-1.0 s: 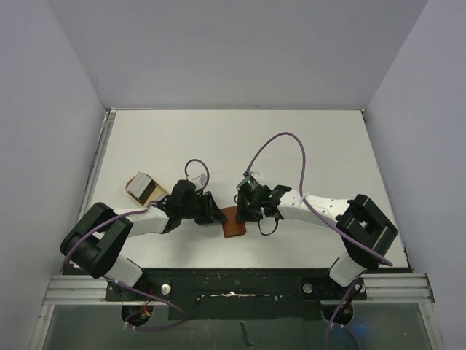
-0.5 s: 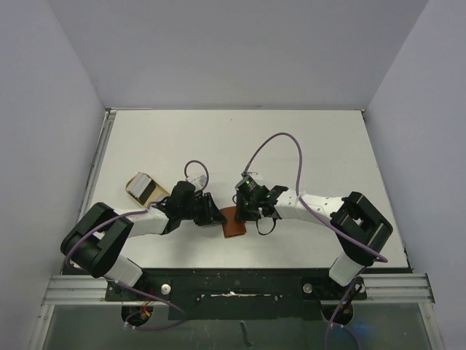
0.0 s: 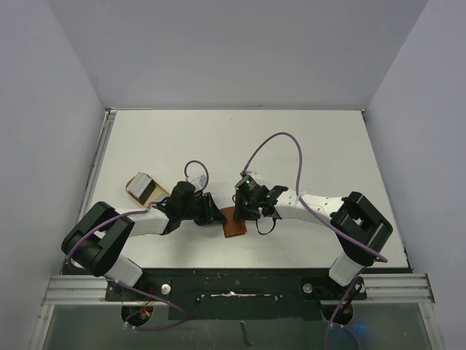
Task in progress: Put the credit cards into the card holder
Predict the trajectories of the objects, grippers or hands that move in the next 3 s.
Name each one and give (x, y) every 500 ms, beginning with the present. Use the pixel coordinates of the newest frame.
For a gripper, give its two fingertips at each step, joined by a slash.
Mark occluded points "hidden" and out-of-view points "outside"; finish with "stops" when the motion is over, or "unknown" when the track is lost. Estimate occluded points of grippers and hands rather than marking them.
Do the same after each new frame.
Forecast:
robot's left gripper: (224, 220)/(226, 219) (224, 220)/(226, 219) (224, 220)/(226, 219) (223, 220)/(226, 219) (211, 201)/(221, 199) (190, 173)/(206, 172) (179, 171)/(195, 170)
robot's right gripper: (234, 218)/(237, 218) (235, 218)/(237, 218) (235, 219)/(236, 219) (235, 219)/(236, 219) (237, 211)/(241, 211) (247, 178)/(273, 182) (261, 179)/(287, 184)

